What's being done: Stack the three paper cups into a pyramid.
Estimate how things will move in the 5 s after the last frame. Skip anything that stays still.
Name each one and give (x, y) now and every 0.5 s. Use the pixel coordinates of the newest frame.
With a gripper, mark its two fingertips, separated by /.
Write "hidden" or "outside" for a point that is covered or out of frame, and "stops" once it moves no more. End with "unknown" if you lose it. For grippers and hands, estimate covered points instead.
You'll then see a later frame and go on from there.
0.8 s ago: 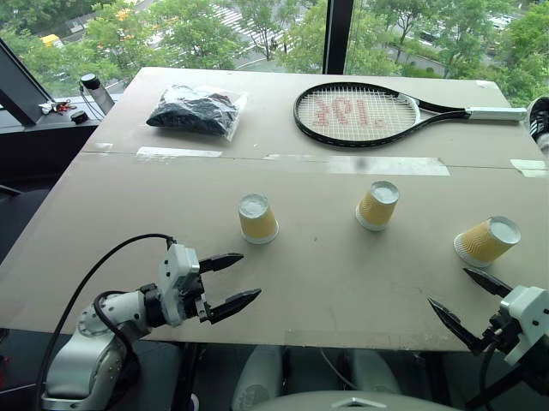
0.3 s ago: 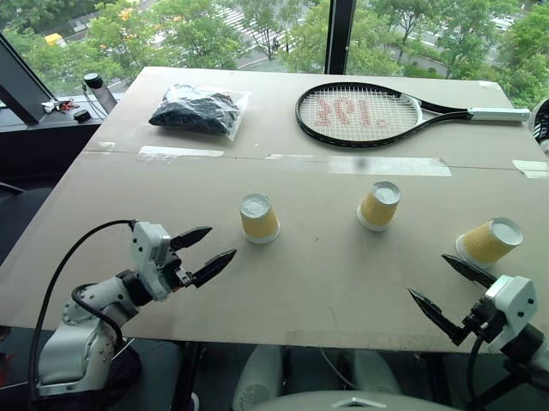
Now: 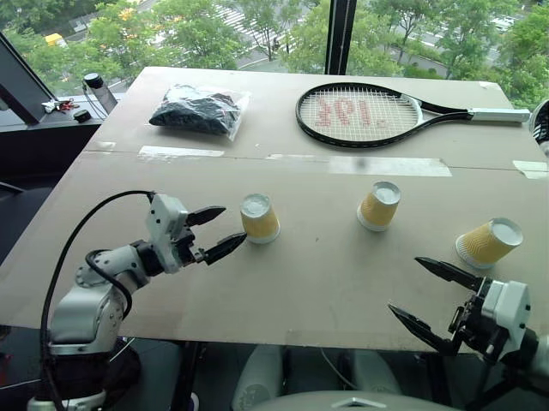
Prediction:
yellow paper cup: (259, 218) (263, 214) (303, 213) stops
yellow paper cup: (377, 206) (377, 206) (377, 206) (377, 206) (375, 206) (373, 205) (363, 212) (347, 224) stops
left gripper: (226, 208)/(248, 234) (260, 193)/(279, 213) (305, 191)/(318, 216) (308, 185)/(321, 213) (285, 189)/(300, 222) (262, 208)/(279, 244) (249, 220)/(266, 257) (238, 227)/(254, 264) (238, 225)/(252, 263) (256, 219)/(266, 263) (276, 220)/(278, 270)
right gripper: (414, 258)/(388, 304) (413, 271)/(383, 317) (420, 271)/(386, 313) (427, 248)/(387, 282) (416, 205)/(377, 228) (398, 183)/(364, 198) (378, 190)/(350, 206) (357, 200)/(333, 223) (365, 196)/(339, 223) (426, 176)/(388, 204) (492, 209)/(455, 217)

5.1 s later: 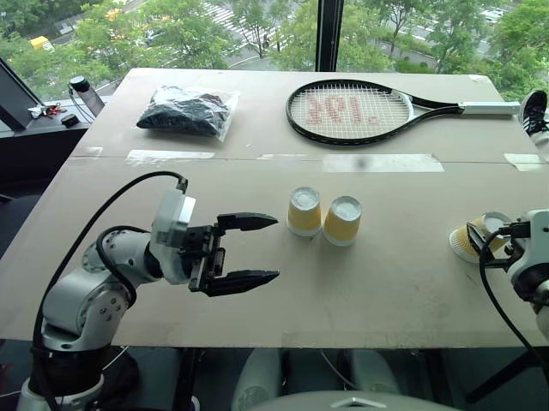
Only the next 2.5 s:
yellow paper cup: (483, 239) (484, 236) (404, 208) (323, 180) (328, 183) (331, 183)
left gripper: (279, 221)/(280, 272) (273, 227)/(274, 279) (249, 232)/(256, 278) (225, 238)/(238, 277) (214, 237)/(227, 277) (210, 239)/(222, 279)
right gripper: (501, 219)/(467, 223) (499, 218)/(472, 226) (415, 184)/(391, 204) (330, 151)/(310, 182) (332, 153)/(313, 187) (336, 155)/(316, 190)

